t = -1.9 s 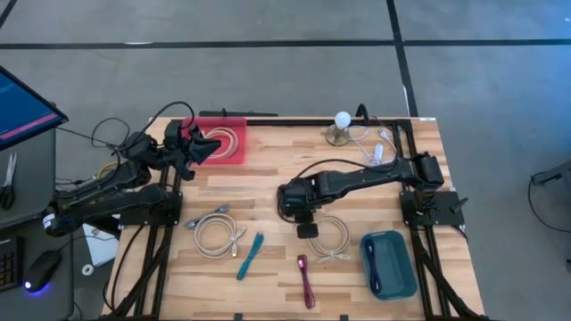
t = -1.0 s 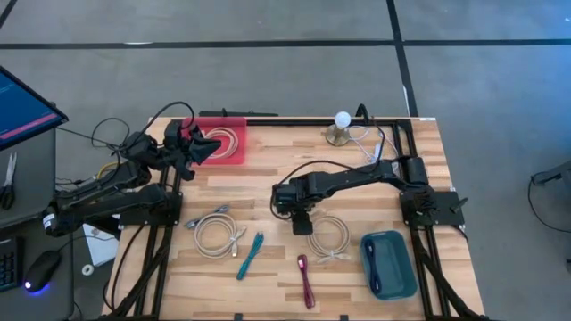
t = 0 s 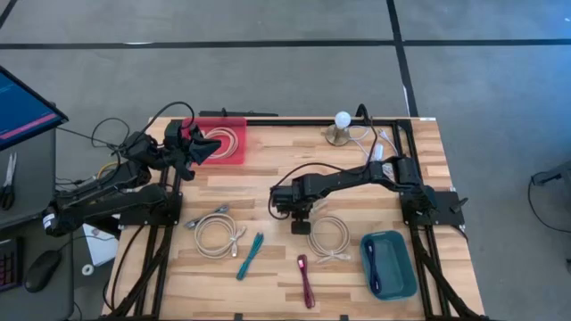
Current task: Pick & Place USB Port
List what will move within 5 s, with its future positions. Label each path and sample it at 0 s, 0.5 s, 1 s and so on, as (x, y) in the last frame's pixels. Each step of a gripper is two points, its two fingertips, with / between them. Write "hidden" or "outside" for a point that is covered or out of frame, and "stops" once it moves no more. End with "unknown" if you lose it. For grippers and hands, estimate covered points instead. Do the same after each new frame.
coiled beige cable: (305, 192) (297, 178) (291, 157) (289, 150) (286, 144) (284, 139) (271, 148) (265, 146) stops
robot's left gripper: (220, 142)/(220, 144) (220, 143)/(220, 144) (220, 143)/(220, 144) (225, 144)/(224, 145) (246, 148)/(246, 150) (249, 150)/(248, 153) (248, 150)/(246, 154) (249, 148)/(247, 153) (248, 145)/(246, 149) (248, 145)/(246, 149) (252, 147)/(250, 151)
robot's right gripper: (296, 215)/(296, 214) (289, 202)/(289, 202) (286, 174)/(286, 174) (287, 160)/(287, 160) (284, 159)/(284, 159) (280, 158)/(280, 158) (266, 170)/(266, 169) (260, 168)/(260, 168) stops

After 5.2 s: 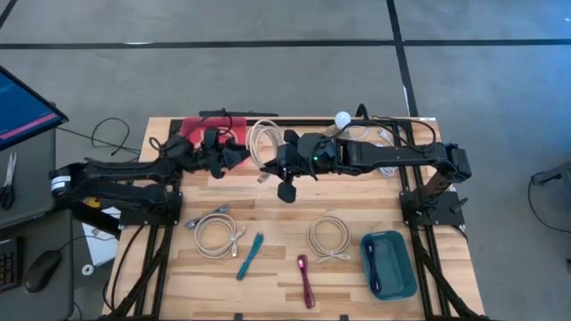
coiled beige cable: (266, 146) (267, 146) (264, 145) (247, 136) (225, 131) (208, 134) (197, 136) (201, 139) (208, 141) stops
robot's left gripper: (255, 148)/(253, 152) (253, 147)/(253, 147) (252, 144)/(252, 144) (241, 134)/(241, 134) (220, 128)/(220, 128) (210, 131)/(210, 131) (194, 133)/(194, 133) (206, 140)/(206, 140) (207, 138)/(209, 138) (226, 136)/(228, 138) (219, 129)/(220, 132)
robot's right gripper: (260, 168)/(261, 168) (261, 168)/(261, 168) (263, 171)/(264, 166) (283, 159)/(285, 154) (306, 154)/(307, 150) (317, 145)/(319, 140) (324, 138)/(326, 133) (324, 136)/(327, 132) (324, 136)/(327, 132) (325, 136)/(328, 132) (339, 135)/(342, 130)

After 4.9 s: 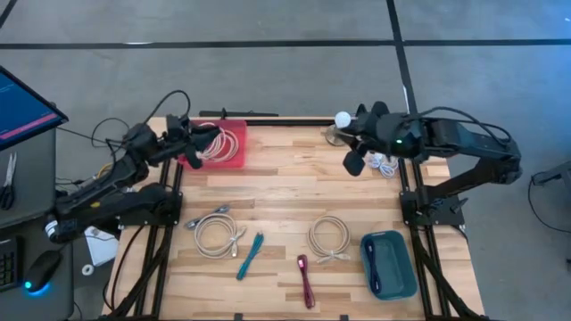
robot's left gripper: (219, 128)/(220, 131) (225, 148)/(224, 151) (217, 167)/(215, 171) (213, 168)/(211, 172) stops
robot's right gripper: (337, 134)/(339, 129) (346, 164)/(347, 159) (348, 201)/(347, 195) (341, 202)/(340, 197) (319, 203)/(319, 199) (308, 239)/(308, 236) (287, 277)/(288, 275) (287, 275)/(289, 274) (304, 287)/(308, 285) (297, 281)/(309, 275) (301, 273)/(312, 268)

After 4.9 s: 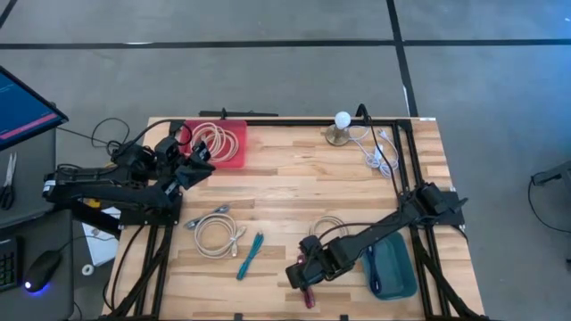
maroon USB cable: (306, 281) (306, 281) (304, 283) (299, 289) (306, 284) (331, 258) (377, 267) (384, 269) (389, 269) stops
robot's right gripper: (302, 274)/(313, 268) (301, 271)/(311, 266) (296, 279)/(305, 275) (294, 283)/(298, 281) (302, 276)/(302, 276) (328, 248)/(328, 248) (375, 253)/(375, 253) (381, 262)/(381, 262) (385, 260)/(385, 260) (382, 258)/(387, 256) (354, 256)/(357, 253)

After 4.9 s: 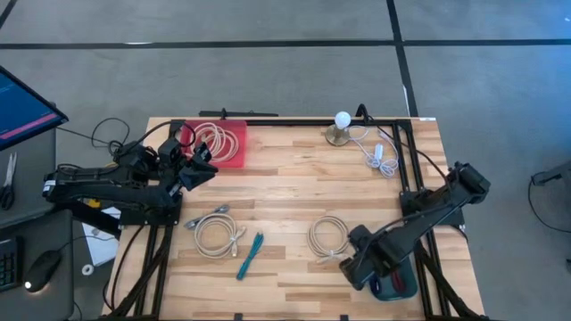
coiled beige cable: (329, 238) (329, 238) (329, 238) (329, 238) (329, 238) (329, 238) (331, 242) (310, 216) (286, 189) (269, 167) (269, 158)
robot's left gripper: (217, 170)/(214, 174) (217, 170)/(214, 174) (217, 170)/(214, 174) (217, 170)/(214, 174) (217, 170)/(214, 174) (217, 170)/(214, 174) (217, 170)/(214, 174) (217, 170)/(214, 174) (224, 171)/(222, 175) (240, 166)/(238, 169) (248, 163)/(247, 165)
robot's right gripper: (362, 259)/(366, 256) (327, 251)/(330, 247) (319, 242)/(321, 238) (319, 230)/(323, 225) (316, 242)/(325, 232) (314, 254)/(321, 245) (319, 254)/(320, 253) (293, 244)/(293, 243) (274, 198)/(275, 196) (261, 188)/(262, 187) (265, 178)/(265, 177)

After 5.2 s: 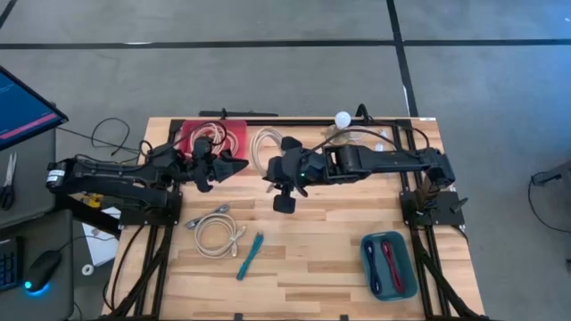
coiled beige cable: (269, 156) (264, 155) (260, 156) (253, 148) (246, 139) (233, 134) (228, 135) (224, 137) stops
robot's left gripper: (248, 163)/(246, 165) (247, 158)/(244, 161) (248, 156)/(245, 159) (246, 155)/(246, 155) (237, 146)/(237, 146) (232, 136)/(232, 136) (228, 133)/(228, 133) (222, 137)/(222, 137) (214, 131)/(214, 131) stops
robot's right gripper: (263, 178)/(264, 176) (258, 177)/(259, 175) (256, 180)/(256, 179) (256, 180)/(256, 179) (270, 167)/(273, 156) (300, 153)/(303, 143) (320, 159)/(324, 150) (331, 158)/(335, 149) stops

